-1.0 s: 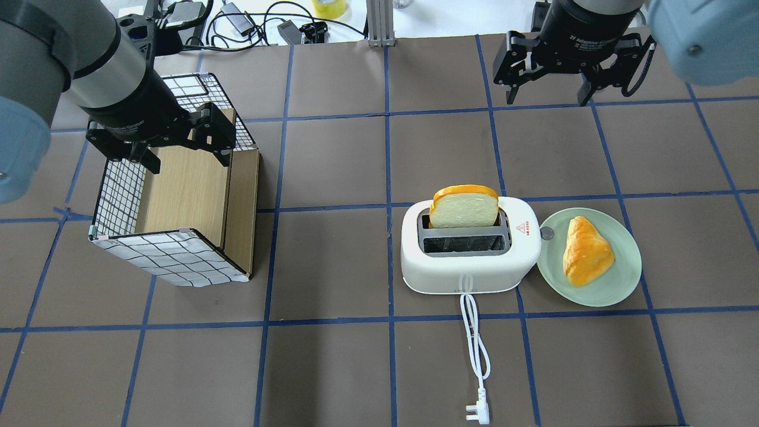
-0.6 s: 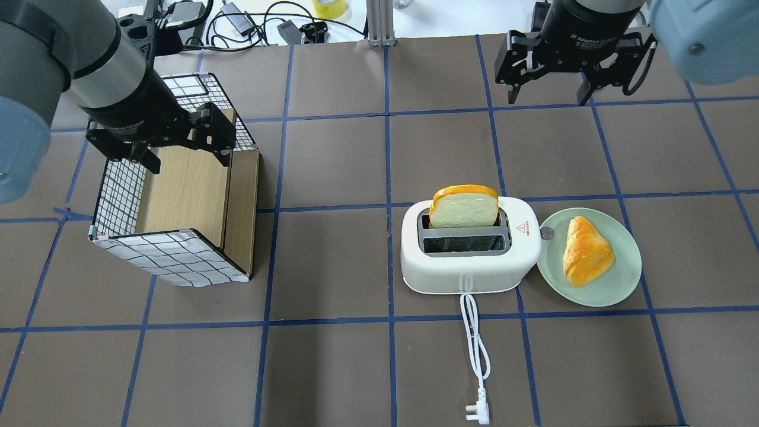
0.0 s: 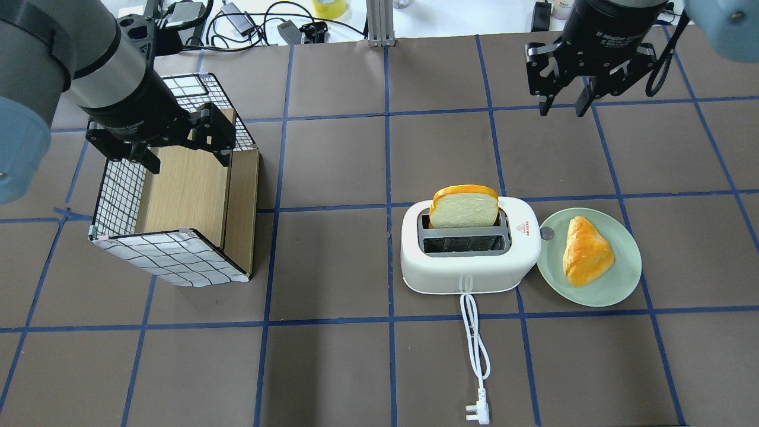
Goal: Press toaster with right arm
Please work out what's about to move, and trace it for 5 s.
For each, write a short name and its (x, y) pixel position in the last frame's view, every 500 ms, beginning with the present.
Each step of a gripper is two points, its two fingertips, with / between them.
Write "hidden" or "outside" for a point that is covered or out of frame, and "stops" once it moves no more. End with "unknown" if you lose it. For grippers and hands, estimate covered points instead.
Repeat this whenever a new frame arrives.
robot's right gripper: (543, 110)/(582, 110) (584, 140)/(584, 140) (581, 171)/(581, 171) (572, 200)/(572, 200) (557, 212)/(557, 212) (548, 228)/(548, 228) (545, 235)/(545, 235) (542, 239)/(542, 239) (543, 239)/(543, 239) (563, 225)/(563, 225) (631, 194)/(631, 194)

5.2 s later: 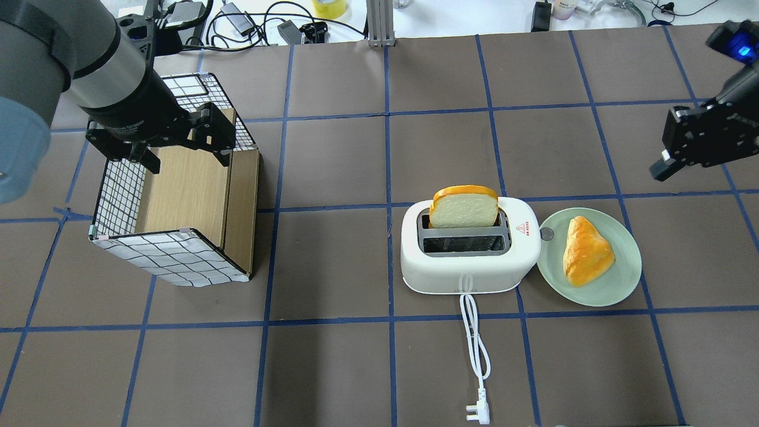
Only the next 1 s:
robot's right gripper: (657, 174)/(657, 174) (610, 136)/(610, 136) (558, 122)/(567, 122)

